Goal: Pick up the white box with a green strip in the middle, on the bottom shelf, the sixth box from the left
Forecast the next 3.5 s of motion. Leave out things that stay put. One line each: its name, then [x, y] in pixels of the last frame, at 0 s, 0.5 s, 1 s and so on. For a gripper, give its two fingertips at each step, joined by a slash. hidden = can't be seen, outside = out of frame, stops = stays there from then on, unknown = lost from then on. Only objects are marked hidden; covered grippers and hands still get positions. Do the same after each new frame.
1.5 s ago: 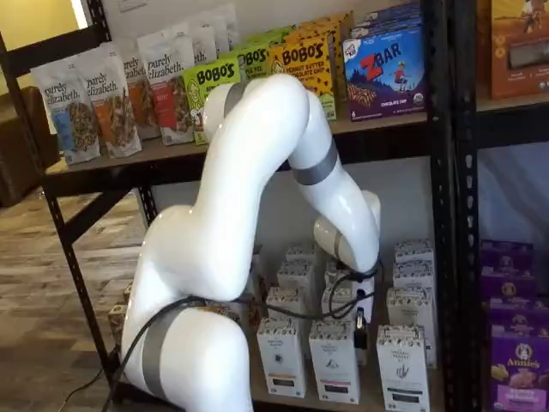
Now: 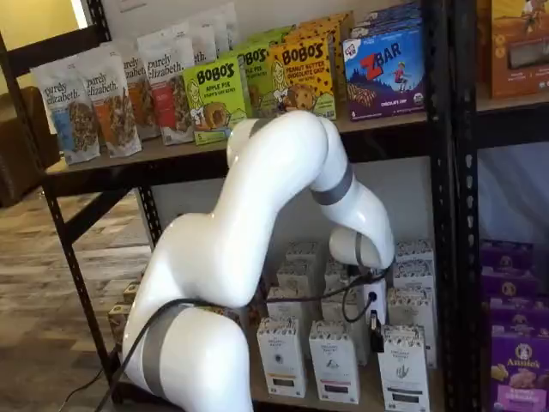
white box with green strip: [403, 369] [403, 369] [403, 369] [403, 369] [403, 370] [403, 371] [392, 376] [373, 378]
gripper: [378, 348]/[379, 320] [388, 354]/[390, 329] [394, 362]/[395, 336] [396, 362]/[396, 339] [396, 360]/[397, 340] [396, 359]/[396, 343] [387, 362]/[387, 346] [365, 365]/[367, 348]

